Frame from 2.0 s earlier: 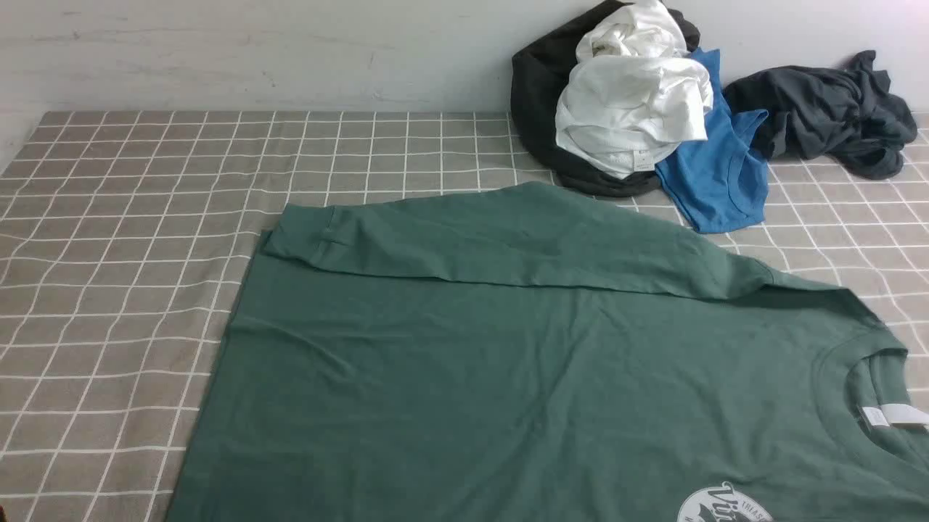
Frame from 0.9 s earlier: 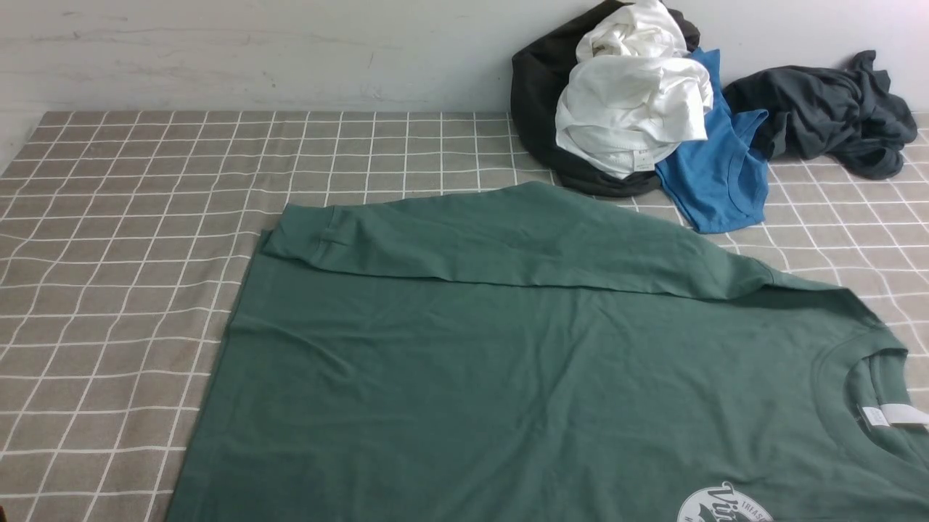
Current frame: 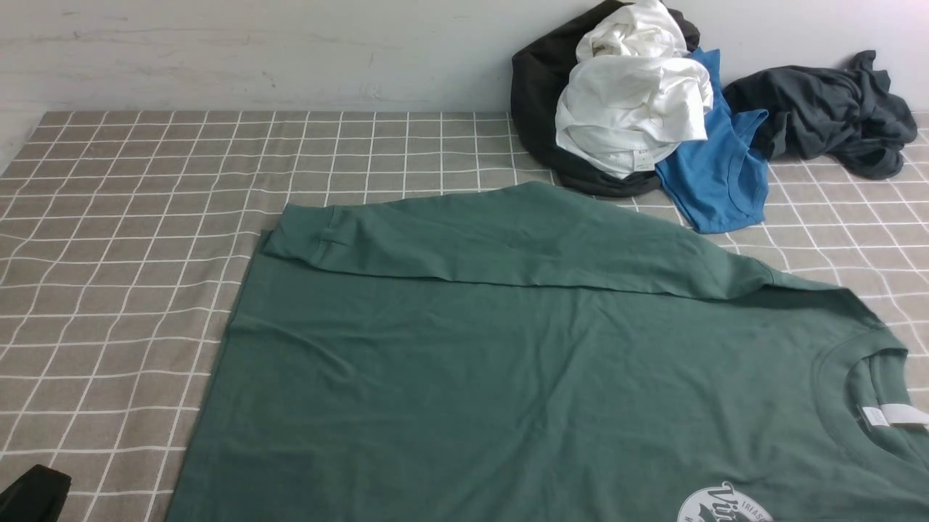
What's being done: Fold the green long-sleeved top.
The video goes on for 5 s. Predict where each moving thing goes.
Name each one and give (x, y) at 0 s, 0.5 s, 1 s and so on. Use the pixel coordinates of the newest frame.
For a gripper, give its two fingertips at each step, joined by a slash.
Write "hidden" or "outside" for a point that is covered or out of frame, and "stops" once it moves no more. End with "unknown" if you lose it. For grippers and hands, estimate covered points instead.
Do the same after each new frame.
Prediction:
robot's left gripper: (53, 481)/(53, 481) (19, 422)/(19, 422) (114, 455)/(121, 459) outside outside outside (268, 347)/(271, 349) (242, 259)/(286, 278) (279, 233)/(324, 241) (282, 230)/(324, 238) (299, 235)/(302, 236)
robot's right gripper: outside outside (912, 336)/(912, 336) (846, 489)/(846, 489) (847, 486)/(847, 486) (844, 476)/(844, 476) (839, 470)/(839, 470) (832, 398)/(832, 398) (776, 348)/(776, 348) stops

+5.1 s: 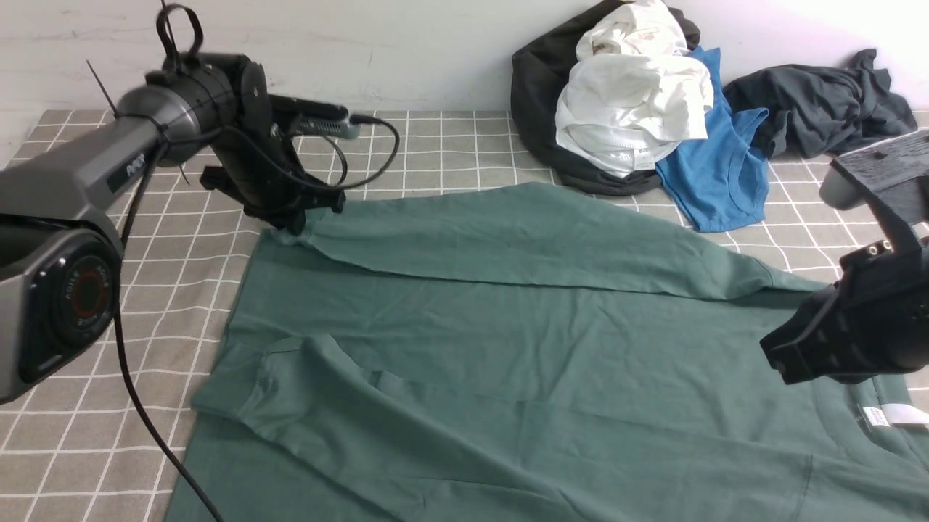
green long-sleeved top: (534, 376) (528, 375) (525, 395) (525, 396) (525, 396) (525, 396) (525, 396) (525, 396) (525, 396) (525, 396) (513, 385)
robot's left gripper: (296, 225)/(299, 226) (228, 198)/(232, 199) (195, 443)/(202, 445) outside outside outside outside outside outside outside outside
robot's right gripper: (772, 353)/(772, 353) (798, 357)/(798, 357) (772, 454)/(772, 454) outside outside outside outside outside/(779, 513) outside outside (737, 494)/(737, 492)

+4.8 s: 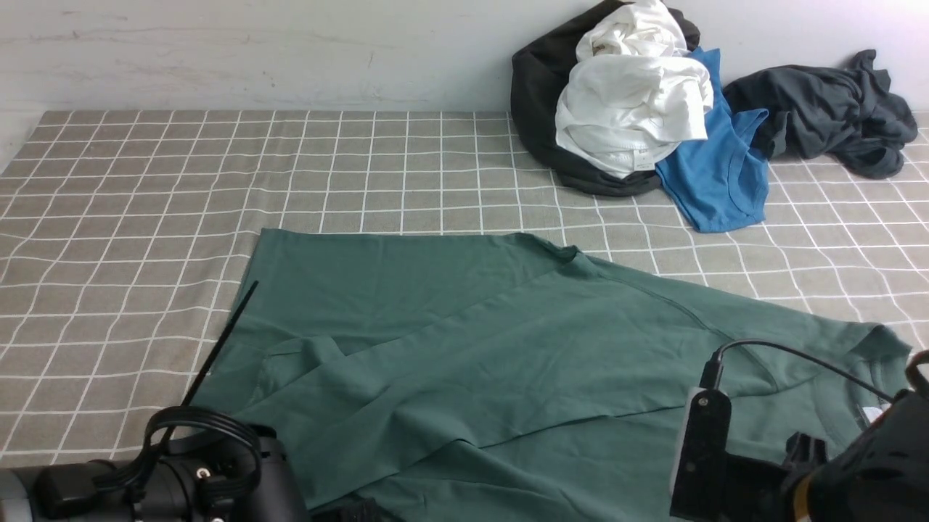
green long-sleeved top: (525, 396) (493, 368) (502, 319) (505, 321) (508, 323) (511, 325) (529, 319) (617, 291) (506, 308) (482, 322) (482, 322)
robot's left gripper: outside (221, 392)/(222, 394) (261, 216)/(262, 218) (253, 203)/(269, 219) (279, 205)/(319, 222) (394, 238)/(395, 239) (392, 238)/(392, 238) (302, 83)/(302, 83) outside outside outside
robot's right gripper: outside (734, 335)/(735, 333) (673, 258)/(674, 257) (675, 257)/(697, 241) (831, 244)/(883, 236) (860, 357)/(923, 367) (850, 363)/(882, 369) outside (473, 146)/(476, 144) (326, 245)/(359, 234) (406, 250)/(431, 237)

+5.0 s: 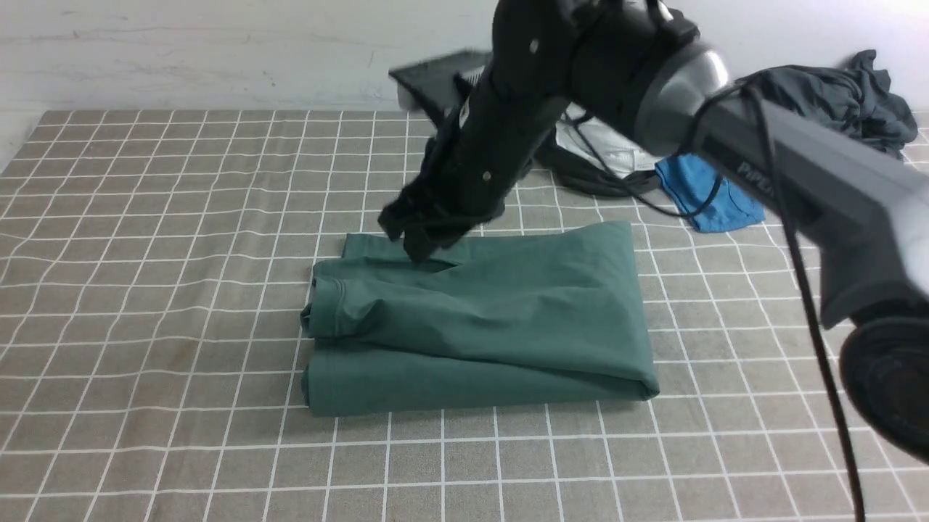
robot's right gripper: (406, 250)/(431, 237) (406, 362)/(406, 362) (396, 247)/(422, 232) (629, 185)/(630, 184) outside outside outside outside outside stops

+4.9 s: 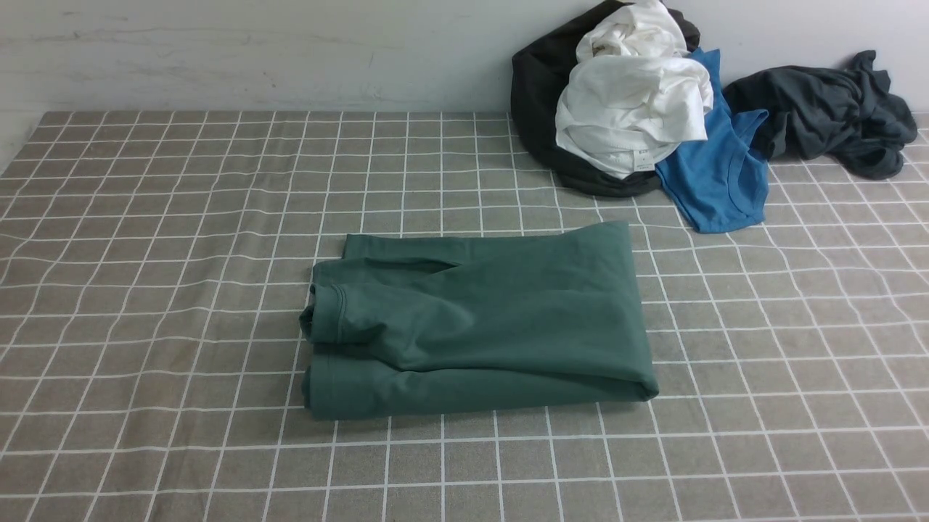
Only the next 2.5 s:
robot's left gripper: outside outside (15, 521)/(15, 521) stops

